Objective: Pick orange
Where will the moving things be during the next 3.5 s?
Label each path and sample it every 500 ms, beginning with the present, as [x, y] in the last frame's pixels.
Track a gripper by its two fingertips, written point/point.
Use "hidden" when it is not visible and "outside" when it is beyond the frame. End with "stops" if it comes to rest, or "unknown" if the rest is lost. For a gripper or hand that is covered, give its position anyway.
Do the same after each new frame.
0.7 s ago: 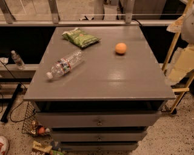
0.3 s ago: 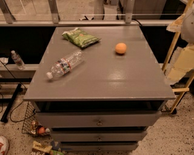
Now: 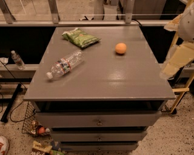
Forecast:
orange: [121, 48] [121, 48] [121, 48] [121, 48] [121, 48] [121, 48] [119, 49] [117, 50]
robot gripper: [162, 76]/[165, 28] [147, 65]/[156, 28] [133, 60]/[145, 31] [122, 59]/[135, 34] [116, 60]/[129, 36] [113, 59]/[124, 40] [114, 56]/[119, 44] [113, 54]/[117, 46]

